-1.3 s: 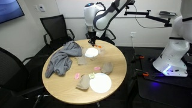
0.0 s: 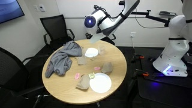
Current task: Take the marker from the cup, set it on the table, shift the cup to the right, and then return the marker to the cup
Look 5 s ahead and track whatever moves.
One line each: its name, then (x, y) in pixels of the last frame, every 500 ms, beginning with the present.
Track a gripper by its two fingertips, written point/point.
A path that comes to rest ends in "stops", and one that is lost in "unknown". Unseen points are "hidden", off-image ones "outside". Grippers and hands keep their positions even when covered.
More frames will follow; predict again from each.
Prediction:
gripper: (94, 34)/(92, 34) (98, 32)/(96, 32) (101, 33)/(99, 33) (102, 35)/(100, 35) (102, 37)/(100, 37) (102, 39)/(101, 39) (103, 41)/(102, 41) (104, 43)/(102, 43) (104, 44)/(102, 44) (105, 44)/(100, 43) (104, 42)/(97, 41)

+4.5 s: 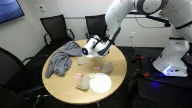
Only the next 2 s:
gripper: (105, 44)/(99, 43) (104, 42)/(97, 41) (104, 36)/(97, 35) (107, 29)/(99, 28) (108, 25)/(100, 25)

